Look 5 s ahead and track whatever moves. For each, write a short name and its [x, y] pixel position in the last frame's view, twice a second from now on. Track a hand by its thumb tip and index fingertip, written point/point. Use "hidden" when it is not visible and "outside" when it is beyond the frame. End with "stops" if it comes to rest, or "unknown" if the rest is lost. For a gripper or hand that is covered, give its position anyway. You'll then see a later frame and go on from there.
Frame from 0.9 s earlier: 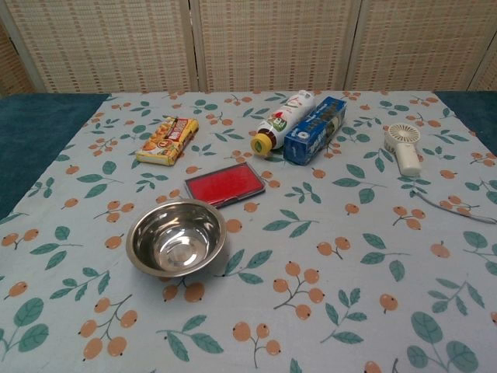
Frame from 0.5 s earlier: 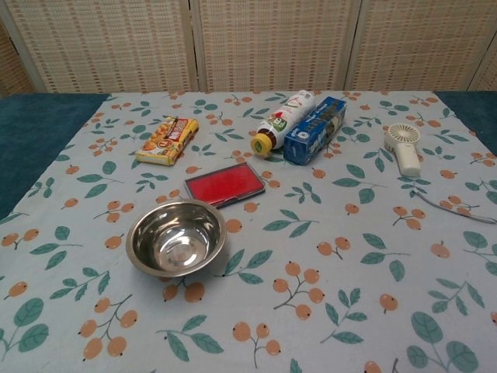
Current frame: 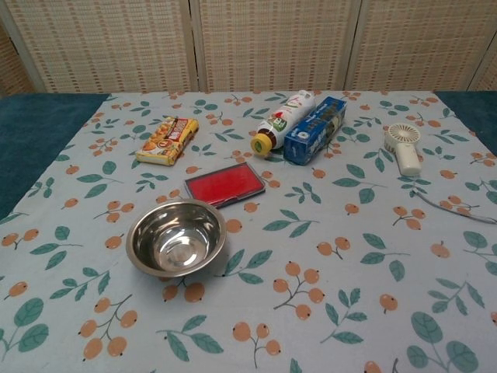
right robot hand: outside [495, 166]/[485, 136] [476, 166]/[437, 141] [470, 162]/[437, 138] [471, 160]/[441, 138] [465, 167]/[434, 144] [458, 169]/[429, 145] [452, 167]/[424, 145] [448, 165]/[421, 142] [447, 165]/[421, 142] [440, 166]/[415, 144]

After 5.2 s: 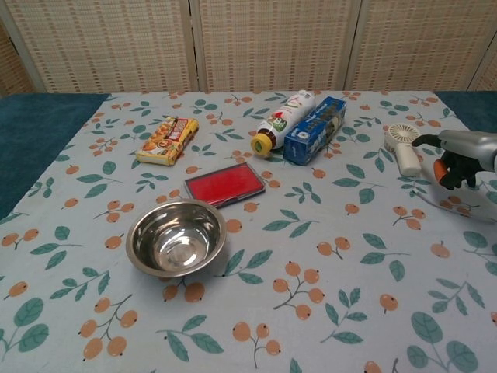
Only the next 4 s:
right robot hand: [438, 166]/[413, 145] [433, 166]/[408, 144] [433, 166]/[408, 143] [437, 167]/[412, 143] [440, 166]/[416, 142] [442, 165]/[418, 141] [445, 160]/[418, 137] [449, 153]/[417, 132] outside

